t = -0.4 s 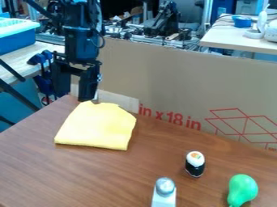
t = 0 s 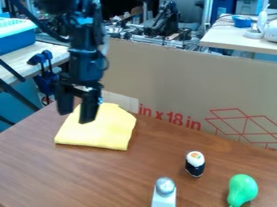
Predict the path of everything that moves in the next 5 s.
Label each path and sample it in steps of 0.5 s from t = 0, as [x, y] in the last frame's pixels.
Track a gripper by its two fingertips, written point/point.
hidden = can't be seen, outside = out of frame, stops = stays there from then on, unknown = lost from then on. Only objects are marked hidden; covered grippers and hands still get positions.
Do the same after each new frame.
white salt shaker with silver cap: [164, 200] [164, 200] [164, 200] [164, 200] [164, 200] [164, 200] [163, 199] [161, 193] [148, 158] [143, 128] [151, 130]
black robot gripper: [65, 113]/[87, 122] [86, 135]/[105, 149] [106, 156]/[123, 175] [127, 177]/[141, 202] [136, 183]/[151, 205] [148, 180]/[167, 205] [152, 183]/[172, 205] [149, 177]/[167, 198] [135, 143]/[152, 159] [129, 114]/[146, 126] [139, 117]/[156, 127]

